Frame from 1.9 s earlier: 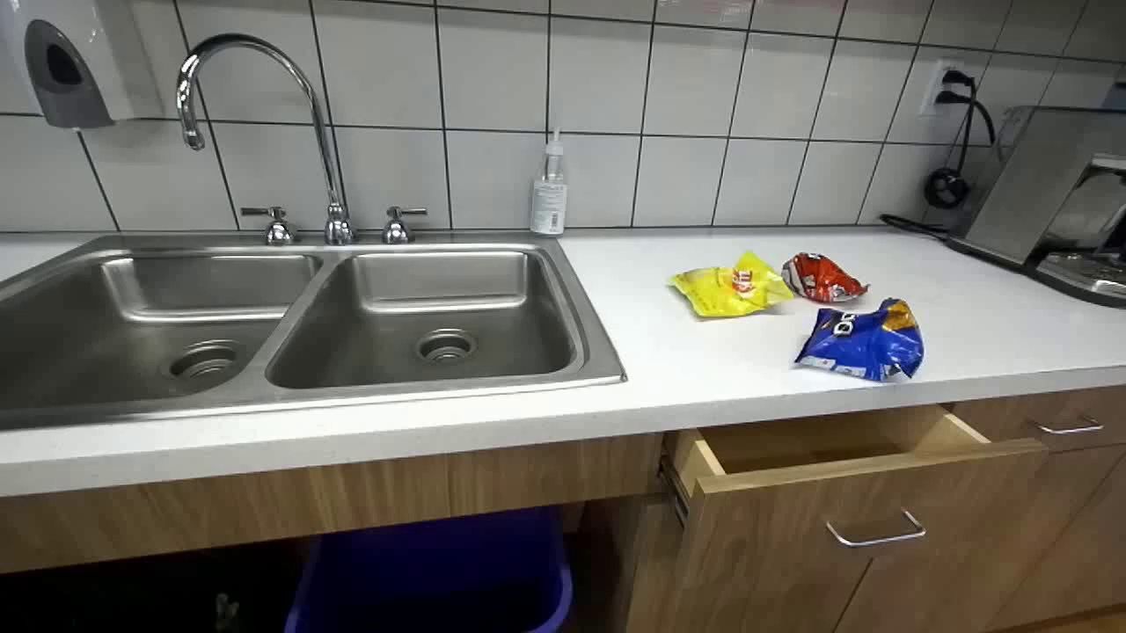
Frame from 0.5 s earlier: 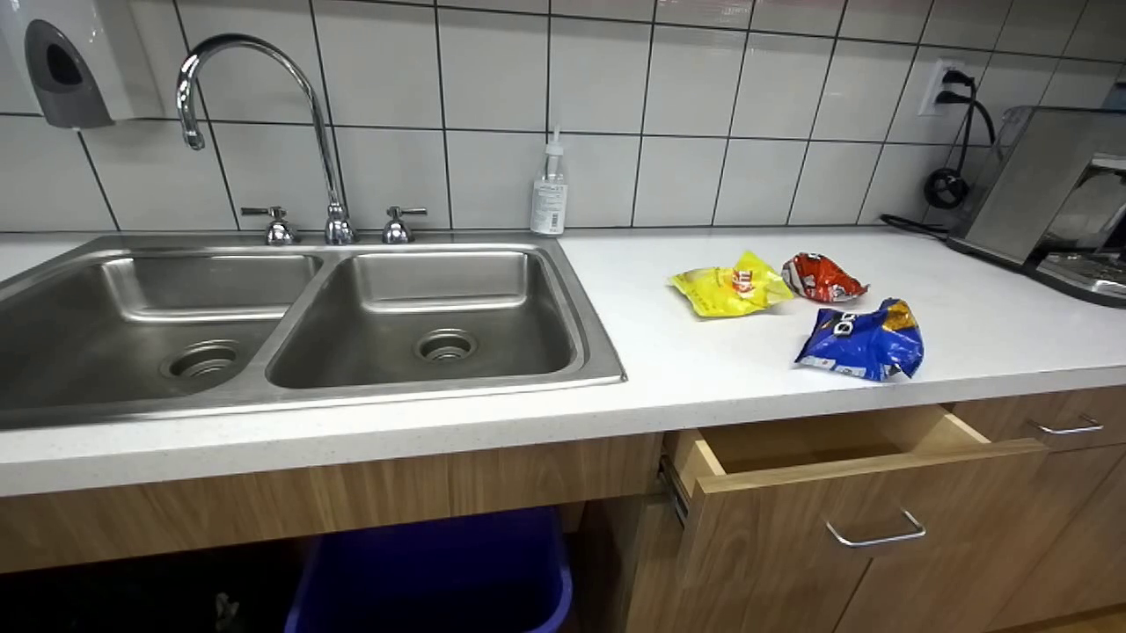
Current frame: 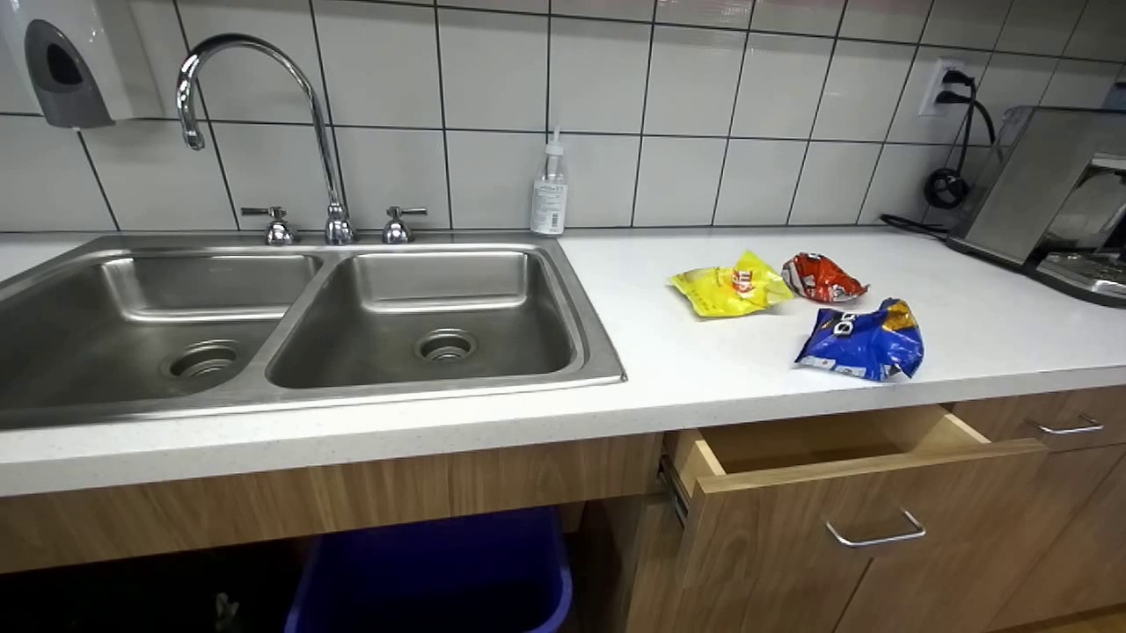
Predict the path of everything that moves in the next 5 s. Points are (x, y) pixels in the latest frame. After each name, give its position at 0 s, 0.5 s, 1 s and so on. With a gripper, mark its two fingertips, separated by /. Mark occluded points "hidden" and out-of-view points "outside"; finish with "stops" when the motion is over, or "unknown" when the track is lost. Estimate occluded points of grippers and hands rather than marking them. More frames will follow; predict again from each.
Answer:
gripper: outside outside/(1124, 358) (1120, 368)/(1052, 368) (1072, 377)/(1005, 382) (1043, 393)/(978, 403) (1018, 406)/(953, 419) (992, 414)/(928, 428) (960, 414)/(899, 428) (935, 416)/(877, 431) (924, 422)/(865, 437) (917, 432)/(857, 446)

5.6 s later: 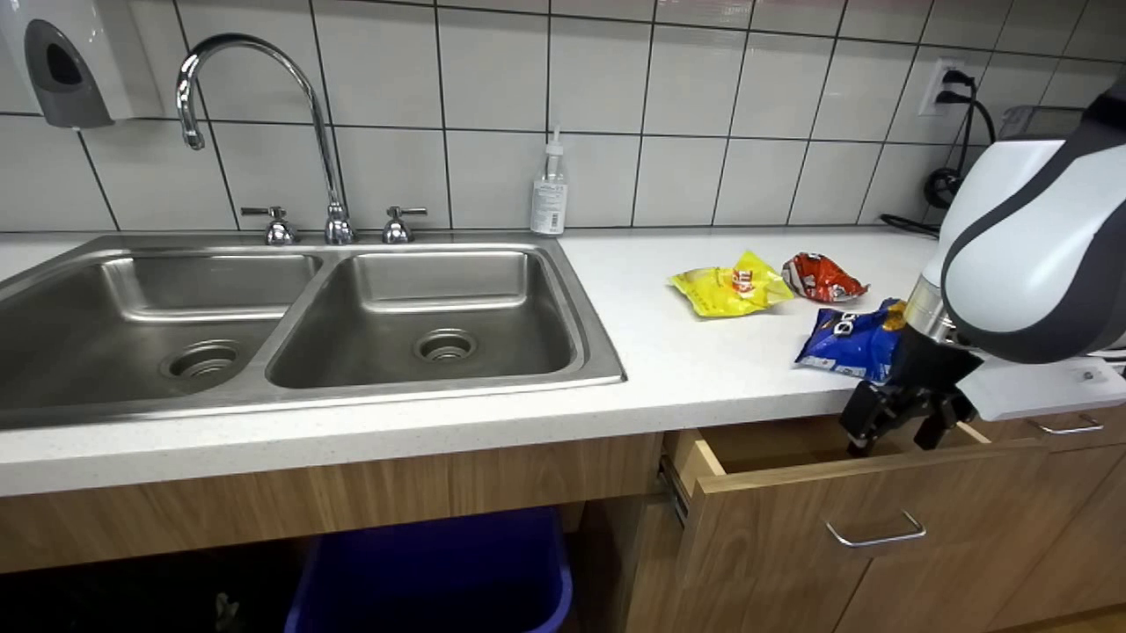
wooden drawer: (848, 468) (848, 468) (851, 471) (859, 481) (870, 493) (877, 500) (878, 501) (880, 503) (883, 508) (886, 511) (892, 519)
gripper: (918, 446)/(858, 460) (921, 450)/(860, 463) (924, 453)/(863, 466) (939, 465)/(876, 479) (959, 482)/(894, 497) (973, 495)/(905, 509) (973, 495)/(904, 509) (973, 498)/(905, 512) (979, 507)/(910, 521) (984, 514)/(914, 529) (993, 528)/(923, 544)

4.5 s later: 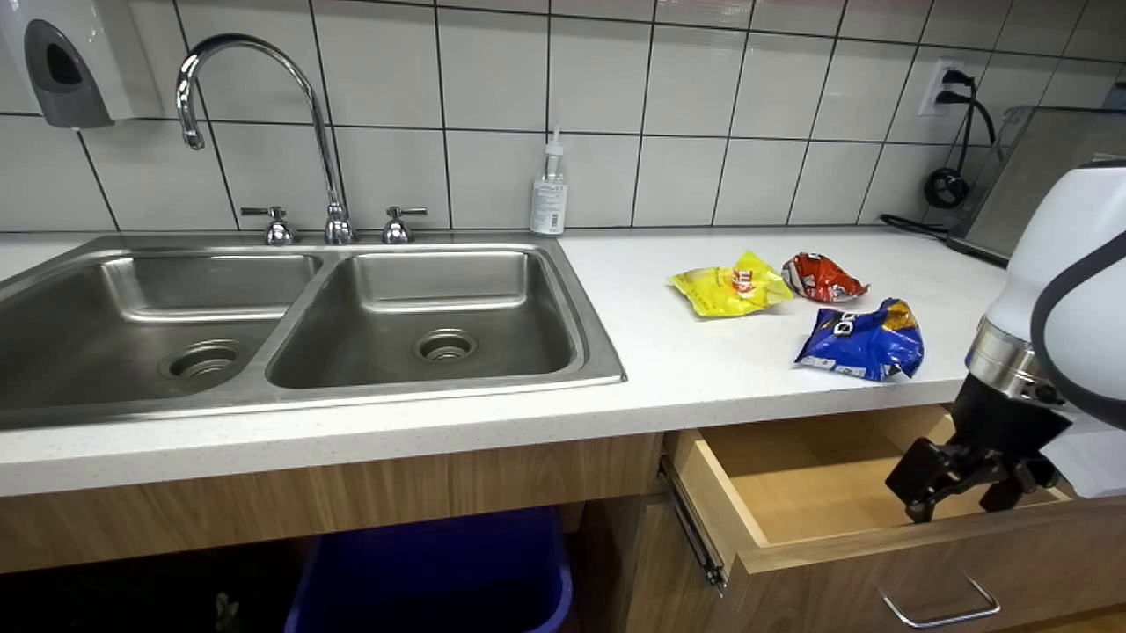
gripper: (984, 514)/(914, 529) (994, 529)/(924, 545) (1001, 538)/(930, 554) (1000, 533)/(926, 544) (987, 510)/(908, 514) (982, 466)/(903, 467) (974, 430)/(896, 430) (955, 394)/(879, 393) (928, 350)/(856, 348) (905, 312)/(837, 311) (883, 292)/(819, 294)

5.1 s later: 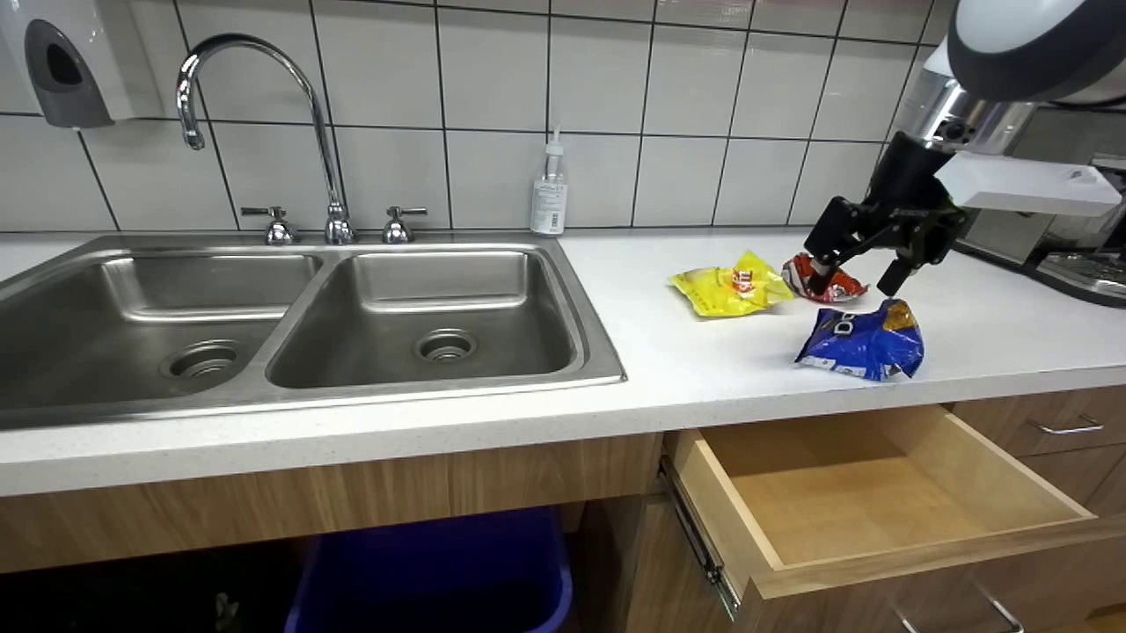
blue chip bag: (864, 343) (864, 343) (864, 343) (864, 343) (864, 343) (864, 343) (877, 350) (902, 360) (927, 385) (916, 435) (905, 485)
gripper: (880, 290)/(817, 292) (858, 285)/(799, 288) (841, 289)/(786, 293) (834, 300)/(783, 307) (840, 307)/(789, 316) (852, 316)/(802, 326) (864, 330)/(815, 342) (889, 338)/(839, 352) (917, 349)/(867, 365) (947, 365)/(893, 382) (956, 364)/(900, 380)

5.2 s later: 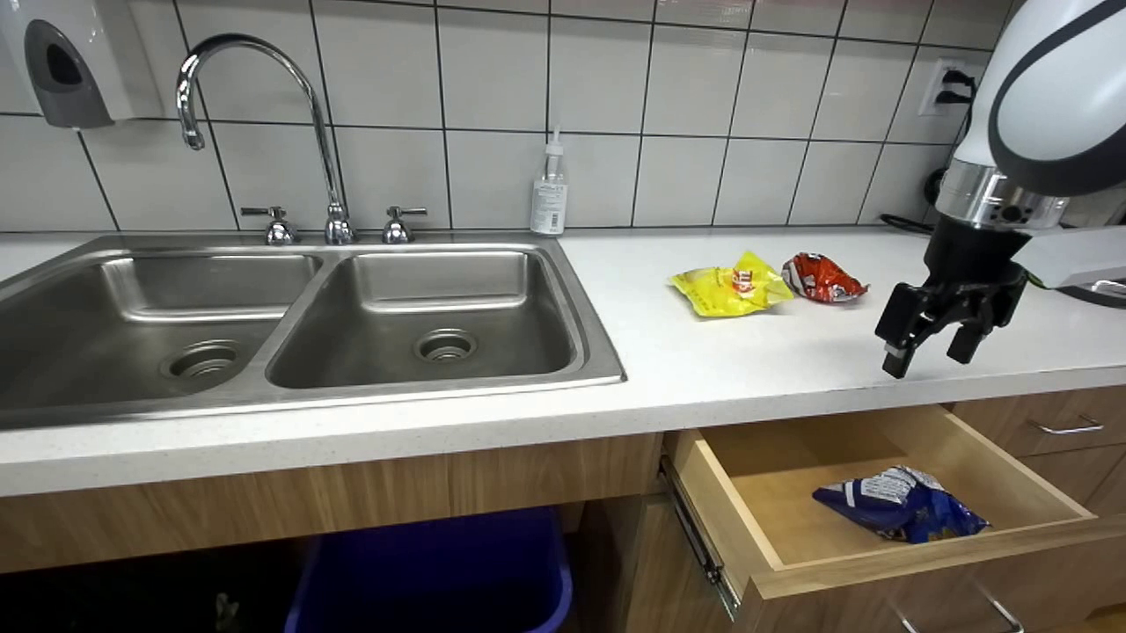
gripper: (953, 359)/(896, 375) (929, 334)/(873, 348) (898, 305)/(844, 319) (865, 290)/(813, 304) (839, 281)/(790, 294) (815, 273)/(769, 286) (794, 270)/(749, 282) (780, 266)/(737, 278) (761, 263)/(719, 276) (753, 262)/(714, 276) (749, 262)/(711, 277)

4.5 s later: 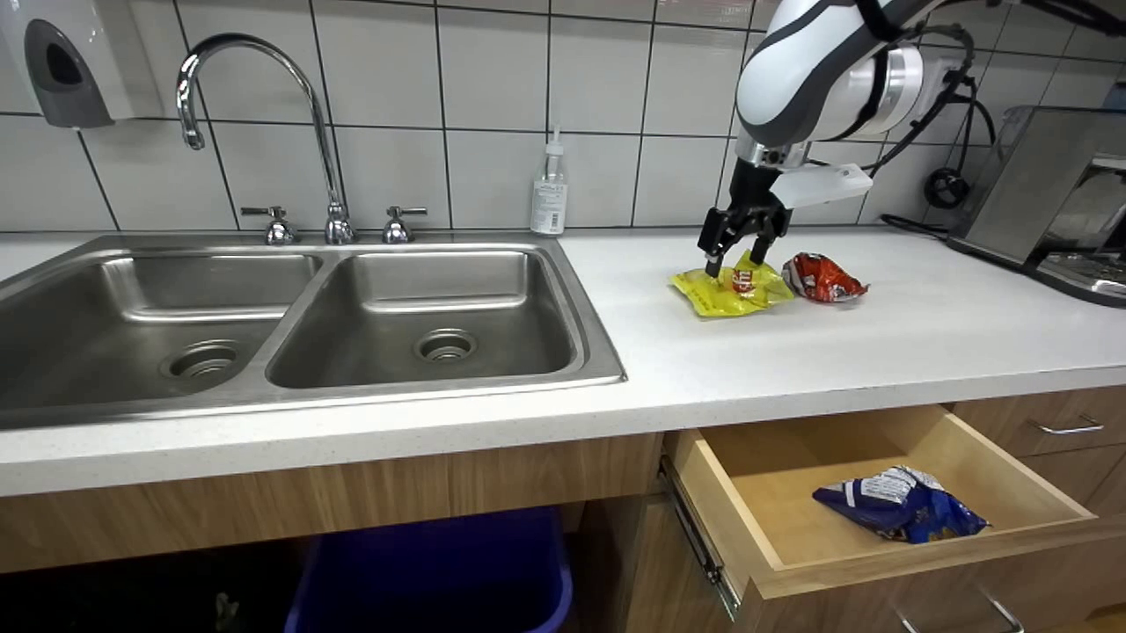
gripper: (753, 262)/(714, 276) (749, 262)/(711, 277) (747, 265)/(710, 279) (747, 266)/(710, 280) (748, 268)/(711, 281) (748, 269)/(711, 281) (748, 270)/(711, 282) (750, 270)/(712, 282) (755, 279)/(717, 291) (756, 284)/(718, 296) (759, 291)/(722, 303)

